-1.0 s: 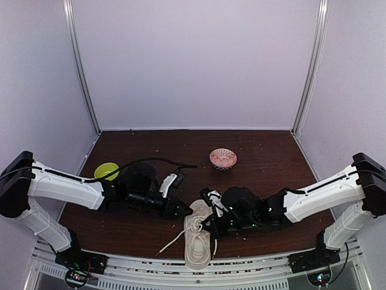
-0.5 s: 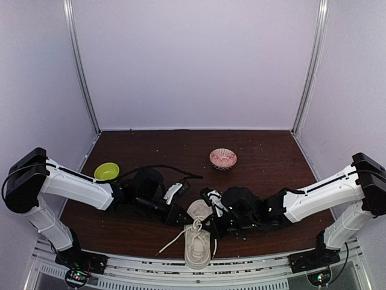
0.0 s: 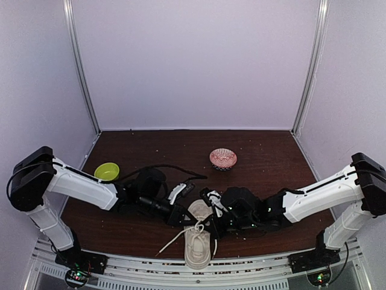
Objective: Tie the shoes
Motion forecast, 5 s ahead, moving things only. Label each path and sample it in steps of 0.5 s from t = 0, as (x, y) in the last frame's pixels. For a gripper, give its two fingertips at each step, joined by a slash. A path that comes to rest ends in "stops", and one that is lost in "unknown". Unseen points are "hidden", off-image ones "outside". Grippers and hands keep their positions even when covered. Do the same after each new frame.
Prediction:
left gripper: (198, 222)/(197, 224) (200, 222)/(199, 225) (200, 224)/(199, 227) (200, 223)/(199, 226) (201, 218)/(200, 221) (200, 219)/(199, 221) (198, 219)/(197, 222) (192, 222)/(191, 224) (182, 224)/(181, 225) (179, 225)/(179, 227) (181, 216)/(174, 222)
right gripper: (200, 223)/(203, 227) (201, 222)/(204, 226) (202, 222)/(203, 225) (202, 222)/(204, 225) (212, 223)/(213, 225) (202, 221)/(201, 224) (201, 222)/(201, 224) (209, 219)/(210, 221) (222, 219)/(222, 222) (222, 224)/(222, 227) (220, 222)/(220, 228)

